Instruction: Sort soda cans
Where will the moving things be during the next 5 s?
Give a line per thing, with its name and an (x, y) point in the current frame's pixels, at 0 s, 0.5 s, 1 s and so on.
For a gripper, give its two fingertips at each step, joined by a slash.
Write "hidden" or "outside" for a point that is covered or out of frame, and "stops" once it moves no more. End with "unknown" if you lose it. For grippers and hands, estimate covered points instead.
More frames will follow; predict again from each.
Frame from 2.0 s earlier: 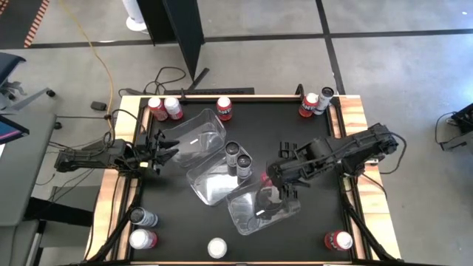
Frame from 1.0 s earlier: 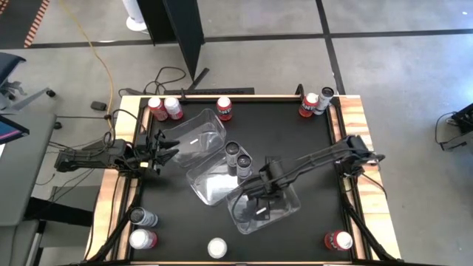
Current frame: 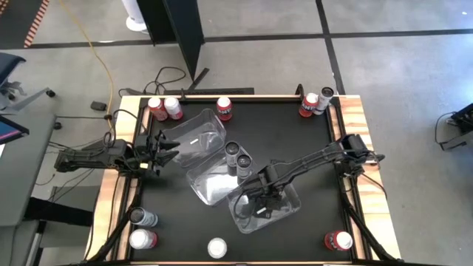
left gripper: (180, 143)/(179, 151) (181, 144)/(180, 152) (181, 144)/(180, 153) (183, 153)/(181, 161) (190, 167)/(186, 181) (204, 205)/(196, 220) (219, 228)/(202, 243) (223, 233)/(203, 248) (225, 234)/(204, 249) (226, 235)/(205, 250) (227, 237)/(206, 252)
right gripper: (268, 183)/(275, 199) (266, 180)/(277, 204) (267, 178)/(278, 203) (273, 175)/(283, 201) (277, 173)/(287, 201) (275, 178)/(286, 205) (276, 182)/(286, 208) stops

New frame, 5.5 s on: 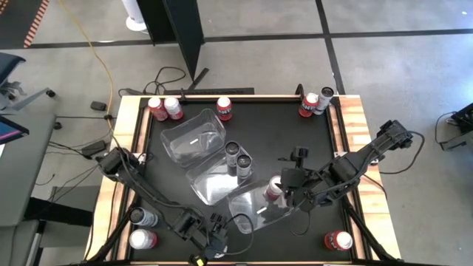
red bottle with white cap: (217, 248) (217, 248) hidden hidden hidden (256, 192) (257, 193) stops
left gripper: (228, 239)/(208, 253) (226, 240)/(209, 253) (228, 237)/(213, 249) (240, 219)/(230, 233) (251, 201)/(246, 217) (255, 190)/(250, 207) (258, 186)/(254, 203) (261, 186)/(256, 203) (262, 185)/(257, 205) (261, 183)/(255, 206) (258, 180)/(253, 206)
right gripper: (274, 184)/(285, 210) (274, 184)/(285, 210) (274, 185)/(285, 210) (275, 187)/(285, 211) (277, 190)/(285, 212) (281, 192)/(286, 206) (283, 195)/(286, 203) stops

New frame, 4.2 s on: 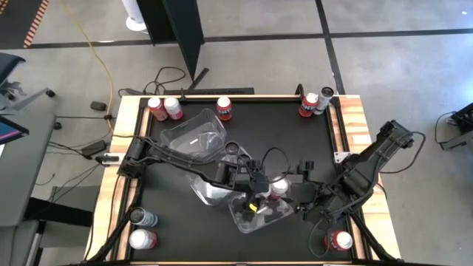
silver soda can: (144, 218) (144, 218) (144, 218) hidden hidden hidden hidden (144, 217) (144, 216) (145, 216) (160, 202)
left gripper: (262, 185)/(257, 205) (260, 182)/(254, 206) (248, 180)/(241, 206) (199, 200)/(184, 219) (162, 223)/(139, 236) (159, 219)/(137, 233) (156, 214)/(135, 229) (153, 210)/(134, 227) (152, 208)/(136, 226) (151, 208)/(138, 226) (165, 194)/(155, 210)
right gripper: (283, 196)/(286, 203) (283, 196)/(286, 203) (282, 197)/(285, 203) (280, 198)/(283, 205) (276, 200)/(279, 208) (268, 202)/(271, 210) (260, 203)/(263, 211) (253, 204)/(257, 213) stops

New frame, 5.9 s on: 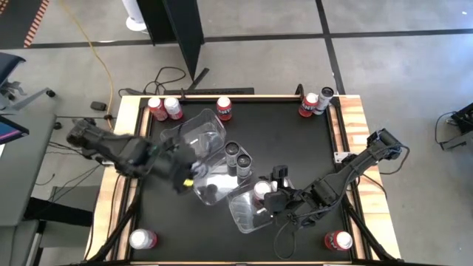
silver soda can: (194, 169) (205, 165) (216, 161) (221, 161) stops
left gripper: (197, 161)/(194, 177) (208, 158)/(205, 173) (220, 155)/(216, 170) (225, 154)/(221, 169) (225, 155)/(221, 170) (225, 154)/(221, 171) (227, 150)/(221, 175) (224, 148)/(218, 174) (210, 153)/(200, 180) (182, 188)/(163, 206) (160, 222)/(136, 235)

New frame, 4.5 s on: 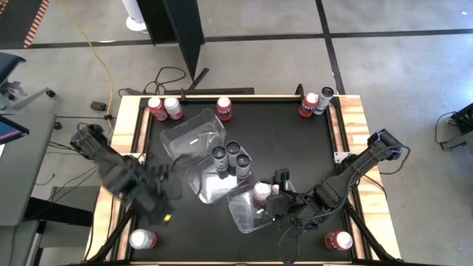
red bottle with white cap: (143, 239) (143, 239) (143, 239) (143, 239) (143, 239) hidden hidden hidden hidden hidden (237, 196)
left gripper: (182, 188)/(163, 206) (160, 222)/(136, 235) (157, 228)/(132, 242) (156, 230)/(132, 245) (155, 232)/(133, 248) (160, 233)/(140, 247) (165, 233)/(147, 246) (169, 233)/(154, 245) (196, 216)/(184, 230) (223, 199)/(215, 215) (242, 189)/(235, 206)
right gripper: (256, 205)/(259, 214) (254, 204)/(259, 214) (251, 203)/(256, 215) (250, 203)/(255, 216) (248, 202)/(254, 217) (248, 202)/(254, 217) (248, 202)/(254, 217) (248, 202)/(254, 217) (260, 195)/(262, 214) (272, 187)/(270, 211) (285, 182)/(278, 208)

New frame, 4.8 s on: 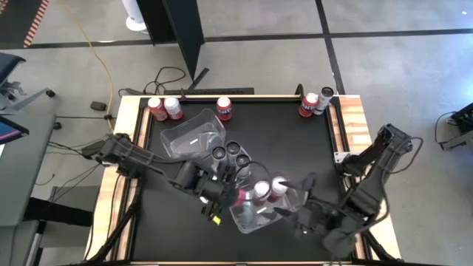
red bottle with white cap: (234, 196) (241, 195) (243, 195) (244, 196) (245, 196) (247, 194) stops
left gripper: (239, 189)/(233, 206) (246, 189)/(239, 206) (248, 189)/(240, 206) (248, 189)/(241, 206) (248, 189)/(241, 206) (251, 188)/(244, 205) stops
right gripper: (279, 183)/(274, 209) (294, 181)/(285, 206) (297, 180)/(287, 205) stops

